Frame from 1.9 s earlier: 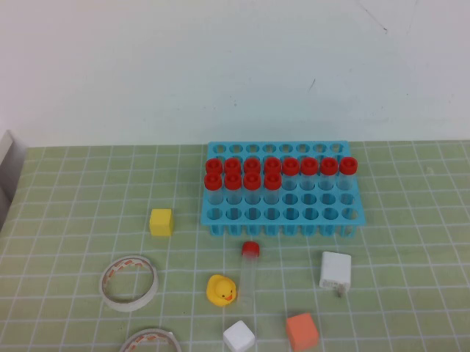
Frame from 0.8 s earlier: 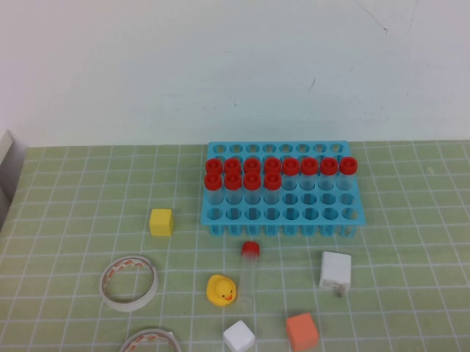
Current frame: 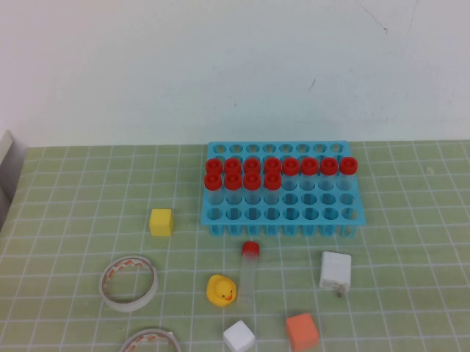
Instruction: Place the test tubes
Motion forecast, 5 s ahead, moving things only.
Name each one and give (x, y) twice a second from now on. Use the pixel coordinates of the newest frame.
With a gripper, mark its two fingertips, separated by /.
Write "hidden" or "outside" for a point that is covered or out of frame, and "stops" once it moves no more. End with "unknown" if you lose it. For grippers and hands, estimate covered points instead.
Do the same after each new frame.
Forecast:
left gripper: outside outside outside outside outside (16, 328)/(25, 331) (19, 328)/(28, 330) (23, 328)/(32, 330) (27, 332)/(35, 334) stops
right gripper: outside outside outside outside outside (378, 268)/(396, 261) (267, 284)/(287, 277) (253, 269)/(270, 263) (246, 276)/(272, 268) (252, 294)/(279, 283) (258, 306)/(284, 294)

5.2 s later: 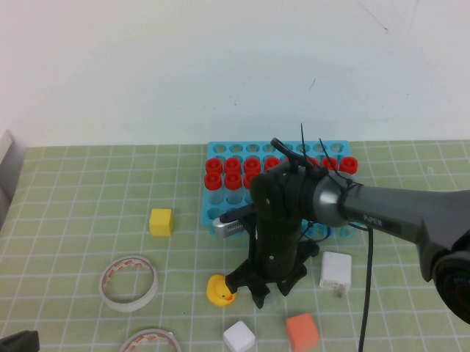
clear test tube with red cap: hidden (266, 274) (219, 235) (158, 149) (179, 148) (184, 250) (171, 266) (164, 260) (157, 259) (142, 268) (128, 277)
left gripper: (28, 332)/(37, 334) (28, 332)/(37, 334) (26, 329)/(35, 331) (26, 329)/(35, 331) (25, 327)/(34, 329) (34, 302)/(45, 306) (48, 247)/(64, 254) (76, 253)/(91, 260) (101, 268)/(115, 276) (100, 252)/(127, 272) (99, 237)/(138, 268)
right gripper: (259, 307)/(285, 295) (273, 304)/(290, 294) (226, 268)/(240, 259) (172, 190)/(188, 180) (185, 190)/(209, 179) (187, 289)/(207, 259) (172, 308)/(193, 274) (166, 303)/(187, 269) (160, 301)/(181, 267) (145, 311)/(165, 277) (129, 320)/(149, 287)

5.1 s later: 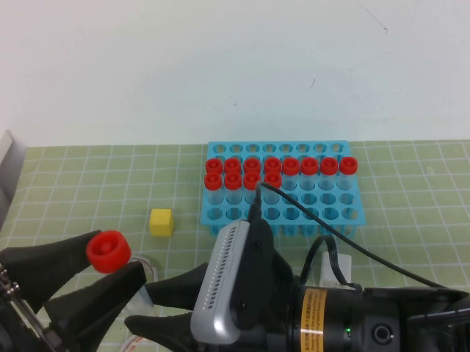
clear test tube with red cap: (125, 279) (123, 278) (120, 277) (109, 269) (106, 267) (101, 264) (89, 257) (81, 253) (79, 252) (75, 250) (63, 247)
left gripper: (98, 234)/(140, 267) (97, 234)/(134, 261) (95, 234)/(128, 256) (88, 227)/(119, 249) (87, 225)/(119, 249) (84, 223)/(116, 249) (73, 217)/(106, 243) (64, 213)/(98, 238) (62, 213)/(96, 236) (58, 211)/(92, 234) (45, 208)/(80, 229)
right gripper: (126, 322)/(145, 289) (129, 327)/(149, 284) (131, 333)/(153, 279) (198, 281)/(226, 212) outside outside outside outside outside outside outside

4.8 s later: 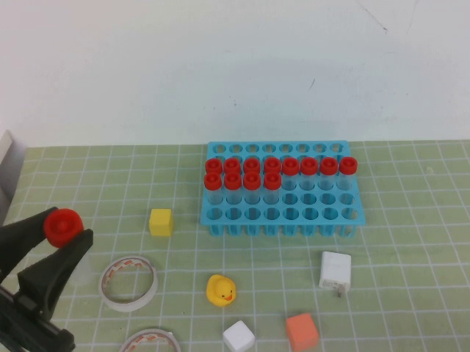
clear test tube with red cap: (73, 249) (49, 243) hidden hidden (4, 246) (83, 203) (204, 163) (276, 152) (304, 156) (299, 172) (291, 176)
left gripper: (56, 210)/(90, 234) (29, 205)/(65, 222) (8, 211)/(23, 226) (0, 210)/(2, 225) (0, 200)/(1, 210) (63, 168)/(90, 176) (188, 132)/(216, 143) (263, 122)/(288, 136) (295, 128)/(317, 140) (291, 145)/(313, 157) (284, 149)/(304, 161)

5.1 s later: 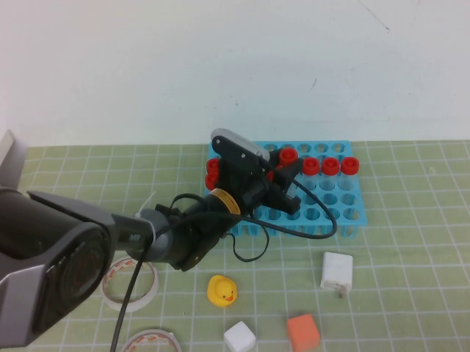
clear test tube with red cap: (289, 177) (289, 180) (291, 175) (291, 179) (291, 180) (291, 180) (291, 181) (291, 185) (291, 191) (291, 196) (292, 198)
left gripper: (282, 150)/(302, 161) (282, 153)/(301, 164) (283, 148)/(303, 159) (284, 153)/(304, 164) (284, 154)/(304, 165) (284, 154)/(304, 165) (284, 154)/(304, 166) (281, 161)/(303, 173) (283, 144)/(307, 158) (287, 120)/(312, 138) outside

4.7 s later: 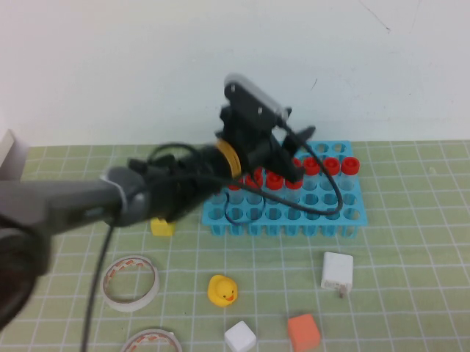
left gripper: (289, 110)/(314, 130) outside outside (62, 0)/(103, 0) outside outside outside outside outside outside outside

